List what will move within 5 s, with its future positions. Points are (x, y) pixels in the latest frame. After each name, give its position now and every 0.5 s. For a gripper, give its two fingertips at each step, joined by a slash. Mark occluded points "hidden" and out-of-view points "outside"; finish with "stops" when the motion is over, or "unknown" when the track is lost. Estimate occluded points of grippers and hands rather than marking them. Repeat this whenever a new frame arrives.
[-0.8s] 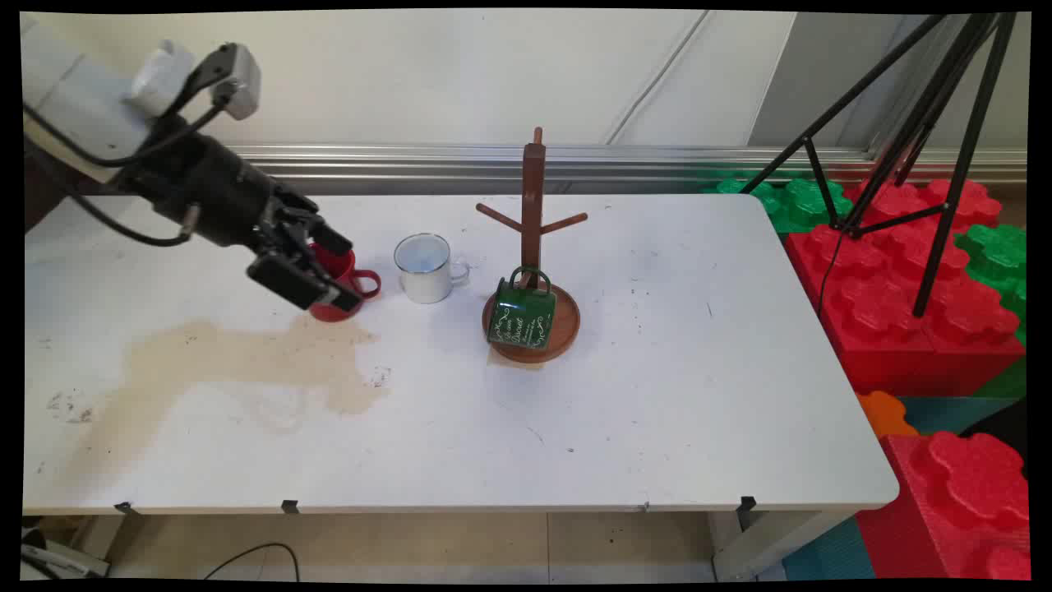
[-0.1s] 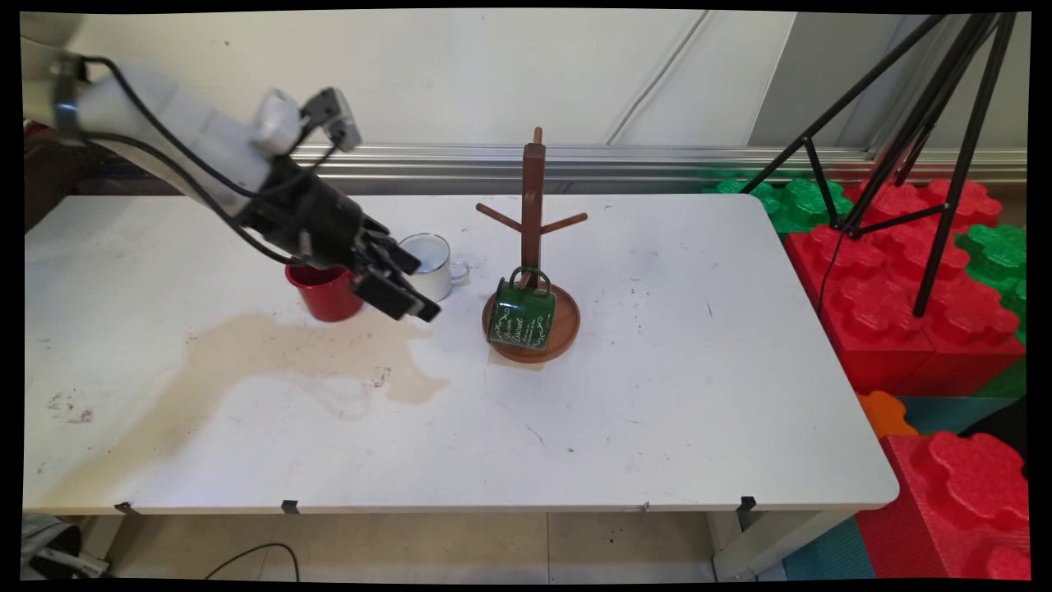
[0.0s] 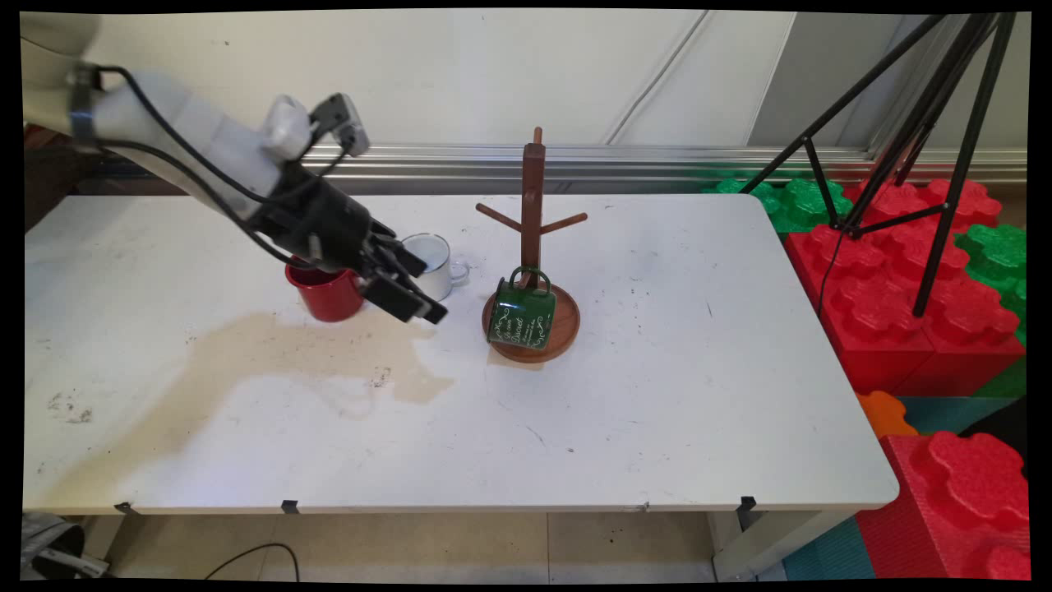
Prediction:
green patterned mug: (523, 314) (523, 314) (523, 314) (523, 314) (525, 313) (527, 311) (525, 311) (521, 308) (500, 314) (457, 324) (409, 327)
robot gripper: (442, 316)/(424, 268) (483, 331)/(463, 285) (514, 345)/(495, 301) (526, 352)/(508, 311) (527, 348)/(514, 321) (523, 339)/(519, 331) (521, 339)/(518, 331) (518, 337)/(515, 328) (494, 345)/(491, 335) (447, 354)/(446, 344) (398, 355)/(398, 345)

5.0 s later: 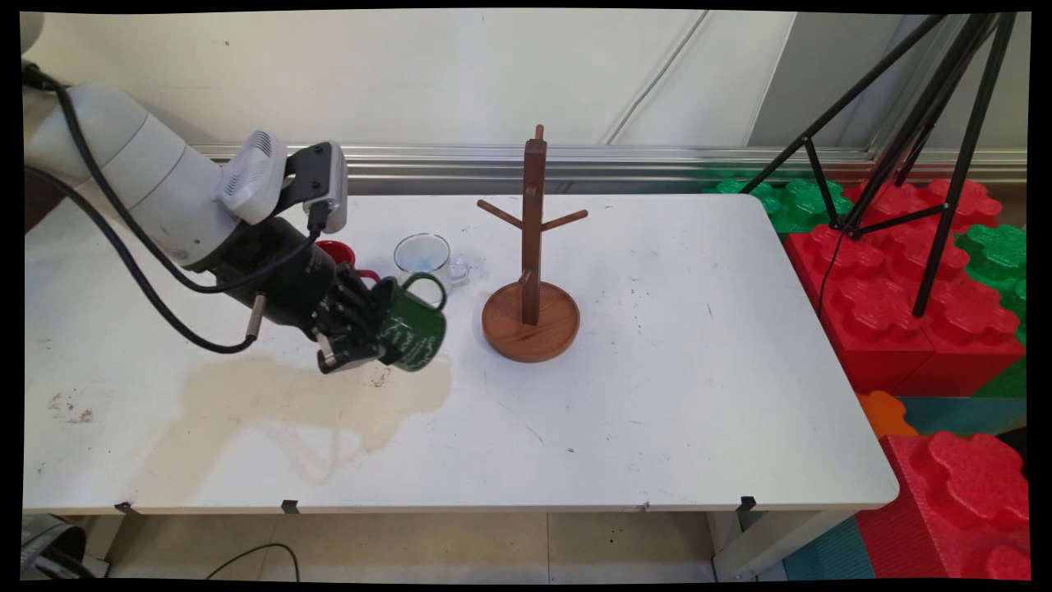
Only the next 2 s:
green patterned mug: (409, 327) (390, 325) (376, 326) (392, 331) (399, 331)
robot gripper: (398, 355)/(398, 345) (380, 352)/(381, 343) (370, 350)/(371, 342) (387, 354)/(389, 345) (396, 354)/(398, 345)

